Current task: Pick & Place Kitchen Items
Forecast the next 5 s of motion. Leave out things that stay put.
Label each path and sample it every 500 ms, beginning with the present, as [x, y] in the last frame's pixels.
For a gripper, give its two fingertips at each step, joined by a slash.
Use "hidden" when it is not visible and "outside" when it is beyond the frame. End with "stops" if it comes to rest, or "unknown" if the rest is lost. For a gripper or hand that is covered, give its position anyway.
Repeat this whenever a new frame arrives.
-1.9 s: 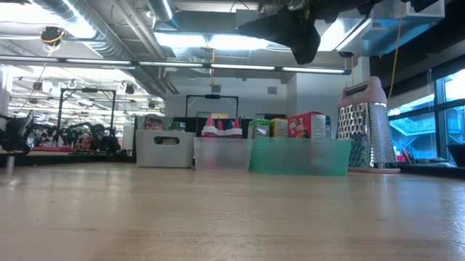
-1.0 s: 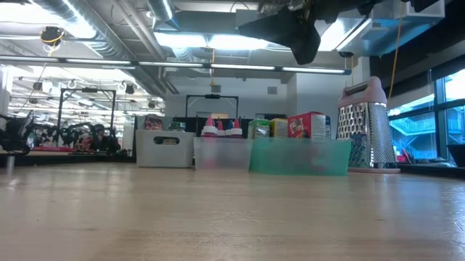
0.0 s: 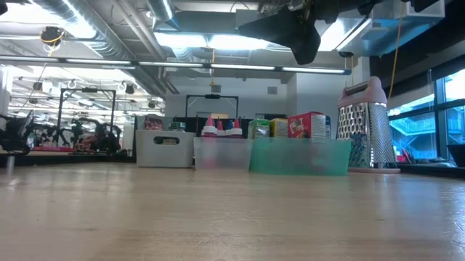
orange Mini-Wheats cereal box: hidden hidden hidden [38, 55] [70, 51] [125, 45] [179, 39] [191, 37] [193, 36] [232, 53] [275, 68]
robot's left gripper: outside outside outside outside [131, 35]/[113, 27] [184, 24]/[174, 18] [199, 28]/[191, 23] [200, 25]/[192, 19] [201, 26]/[194, 20] [210, 21]/[195, 9] [203, 29]/[186, 23]
robot's right gripper: outside/[240, 30] outside/[239, 29] outside/[238, 4] outside/[226, 6] outside outside outside/[209, 8] outside/[201, 4] outside/[201, 2] outside/[204, 7] [274, 29]/[277, 32]

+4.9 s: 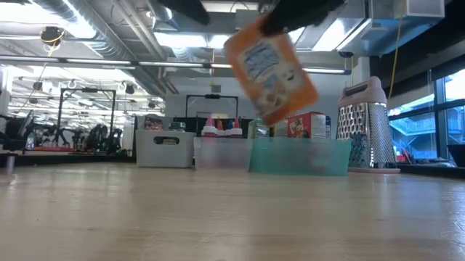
orange Mini-Wheats cereal box: [271, 70] [289, 59] [280, 95] [277, 122] [280, 137] [289, 141] stops
robot's left gripper: [209, 21]/[192, 11] [185, 55]/[172, 60] [164, 79]/[150, 87] [154, 85]/[137, 90] [144, 80]/[122, 83] [141, 78]/[118, 81] [138, 80]/[115, 83] [144, 77]/[123, 80] [170, 67]/[152, 65] [198, 45]/[181, 34] [202, 36]/[187, 17]
robot's right gripper: [261, 32]/[262, 36] [286, 31]/[295, 33] [276, 73]/[286, 74] [271, 95]/[280, 94] [264, 104]/[278, 104] [260, 100]/[277, 99] [252, 21]/[262, 30] outside/[447, 2] outside outside outside

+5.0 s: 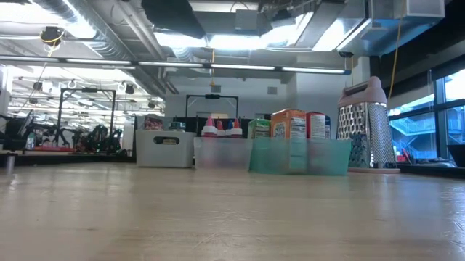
yellow squeeze bottle: hidden hidden hidden hidden hidden hidden hidden hidden [268, 78] [240, 93] [237, 123]
robot's left gripper: [202, 36]/[187, 17] [199, 44]/[182, 24] [192, 40]/[163, 10] [185, 24]/outside [188, 20]/outside [188, 20]/outside [188, 20]/outside outside outside outside outside
robot's right gripper: outside outside outside outside outside outside outside outside [262, 70]/[265, 78] [238, 90]/[243, 93] [235, 131]/[239, 130]

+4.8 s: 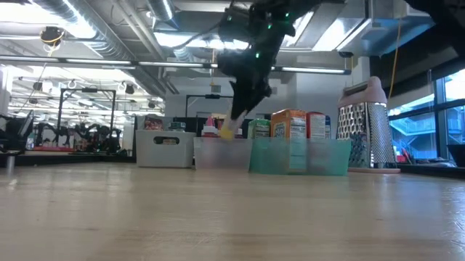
yellow squeeze bottle: [236, 117] [239, 131] [240, 142] [237, 145] stops
robot's left gripper: outside outside outside outside outside [108, 11]/[94, 6] outside outside [115, 7]/[115, 7] [115, 27]/[115, 27] [115, 38]/[115, 38]
robot's right gripper: [233, 118]/[237, 119] [238, 138]/[242, 136] [237, 138]/[243, 137] [251, 125]/[256, 124] [264, 45]/[266, 50] outside [409, 14]/[409, 14] [412, 7]/[412, 7] [402, 35]/[402, 35] [406, 50]/[406, 50] [400, 66]/[400, 66]

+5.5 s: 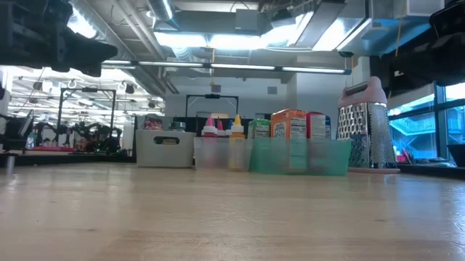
robot's left gripper: [118, 52]/[118, 52] [109, 66]/[109, 66] [108, 76]/[108, 76] stops
robot's right gripper: [393, 61]/[393, 61] [402, 66]/[402, 66] [401, 70]/[401, 70] [401, 70]/[401, 70] [400, 70]/[400, 70] [397, 71]/[397, 71] [402, 69]/[402, 69] [404, 56]/[404, 57] [400, 39]/[400, 39] [378, 52]/[378, 52] [376, 52]/[376, 52]

